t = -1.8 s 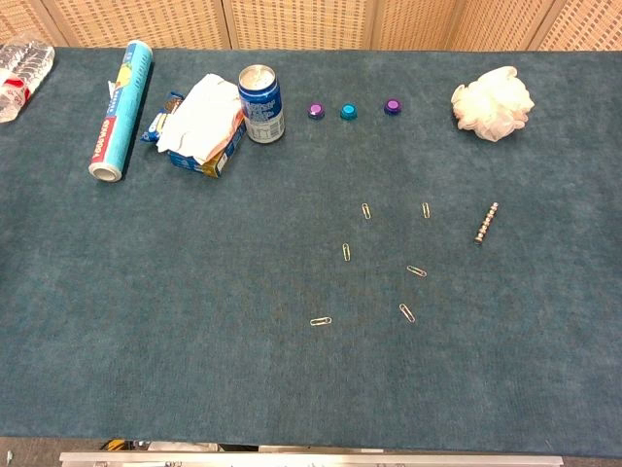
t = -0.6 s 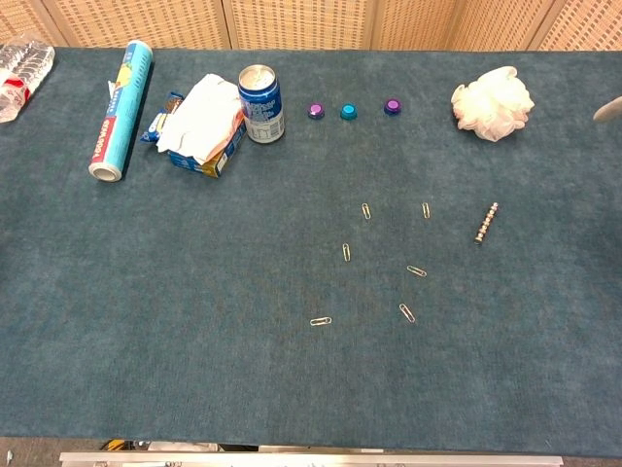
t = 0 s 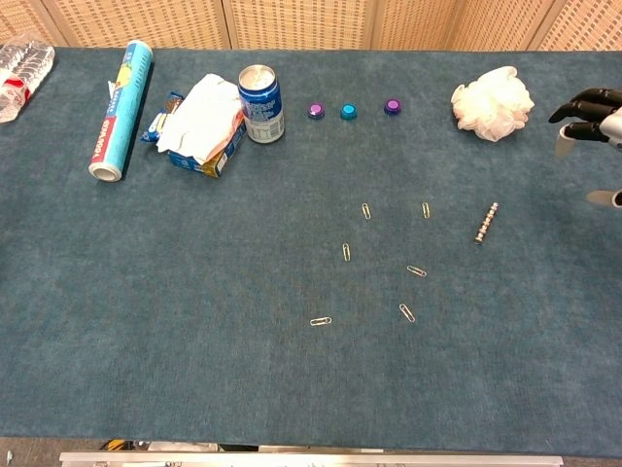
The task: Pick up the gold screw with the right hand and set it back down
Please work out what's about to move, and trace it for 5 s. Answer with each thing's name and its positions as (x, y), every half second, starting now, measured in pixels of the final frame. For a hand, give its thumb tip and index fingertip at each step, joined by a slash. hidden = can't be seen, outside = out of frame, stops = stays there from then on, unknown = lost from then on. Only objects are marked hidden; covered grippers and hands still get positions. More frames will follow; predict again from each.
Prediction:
right robot hand: (588, 197)/(560, 159) (564, 203)/(539, 173) (544, 209)/(521, 185) (532, 213)/(512, 194) (523, 215)/(505, 198) (515, 215)/(498, 199) (509, 218)/(493, 203) (505, 217)/(491, 204) (502, 218)/(489, 205) stops

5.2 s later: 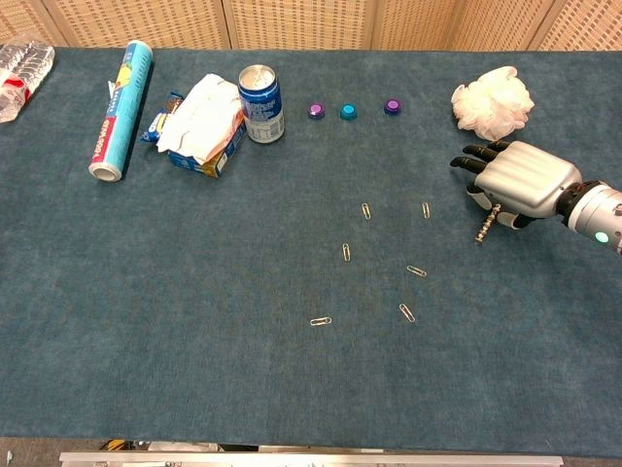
gold beaded screw-like rod: (488, 224) (489, 223) (493, 222) (501, 213) (496, 199) (472, 183) (452, 182) (444, 186) (436, 190) (430, 192) (424, 205)
gold paper clip: (426, 210) (426, 210) (426, 210) (426, 210) (426, 210) (426, 210) (426, 210) (426, 210) (426, 210) (426, 212) (420, 226)
right robot hand: (498, 217)/(489, 208) (499, 217)/(491, 209) (502, 214)/(496, 206) (509, 204)/(504, 197) (503, 194)/(498, 187) (480, 174)/(474, 168) (457, 175)/(451, 169) (448, 179)/(442, 172) (440, 182)/(434, 176) (434, 184)/(429, 178) (428, 199)/(422, 194)

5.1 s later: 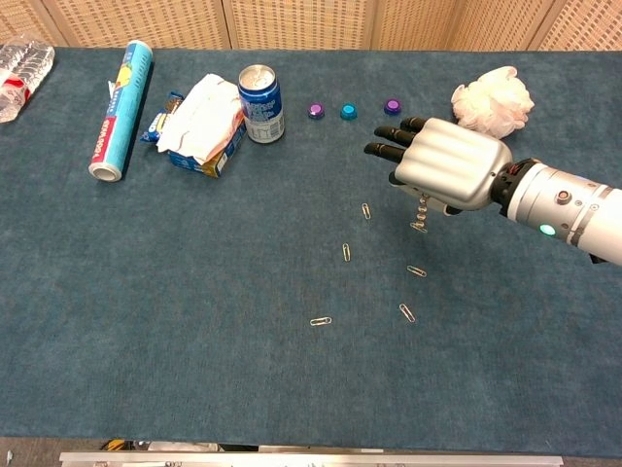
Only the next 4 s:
gold beaded screw-like rod: (423, 207) (417, 226) (414, 245) (422, 240) (444, 223) (470, 212) (474, 206) stops
gold paper clip: (419, 228) (414, 244) (412, 262) (419, 257) (438, 242) (461, 231) (465, 221) stops
gold paper clip: (417, 271) (417, 271) (414, 272) (420, 262) (440, 246) (464, 234) (465, 224) stops
right robot hand: (428, 201)/(421, 196) (422, 220)/(416, 214) (420, 238)/(413, 232) (428, 232)/(421, 226) (453, 220)/(443, 210) (487, 219)/(470, 202) (522, 219)/(480, 172) (597, 183)/(575, 105) outside

